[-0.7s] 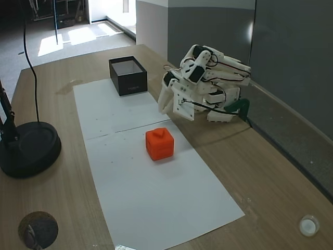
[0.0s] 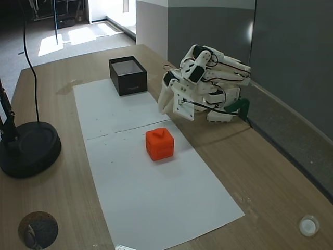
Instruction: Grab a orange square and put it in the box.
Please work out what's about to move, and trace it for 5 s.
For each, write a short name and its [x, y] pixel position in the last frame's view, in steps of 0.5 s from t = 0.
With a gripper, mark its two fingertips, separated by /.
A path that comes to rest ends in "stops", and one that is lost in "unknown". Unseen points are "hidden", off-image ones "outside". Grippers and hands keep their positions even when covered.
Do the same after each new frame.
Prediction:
orange cube: [160, 144] [160, 144] [160, 144] [160, 144] [160, 144] [160, 144] [160, 144] [147, 132] [132, 118] [116, 52] [126, 55]
white robot gripper: [160, 111]/[163, 114] [160, 111]/[163, 114] [160, 111]/[163, 114] [144, 91]/[153, 101] [145, 91]/[163, 102] [151, 124]/[173, 121] [149, 143]/[173, 132] [136, 135]/[159, 127] [121, 122]/[142, 117] [105, 53]/[118, 57] [117, 56]/[129, 58]

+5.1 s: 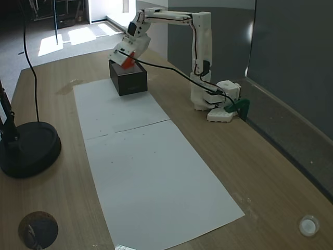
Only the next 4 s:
orange cube: [127, 58] [128, 68] [128, 76] stops
white robot gripper: [118, 59]/[131, 61] [117, 46]/[129, 51] [123, 33]/[134, 40] [160, 21]/[165, 27] [188, 12]/[187, 16] [144, 54]/[145, 57] [156, 100]/[159, 102] [165, 116]/[168, 118] [165, 117]/[168, 119]

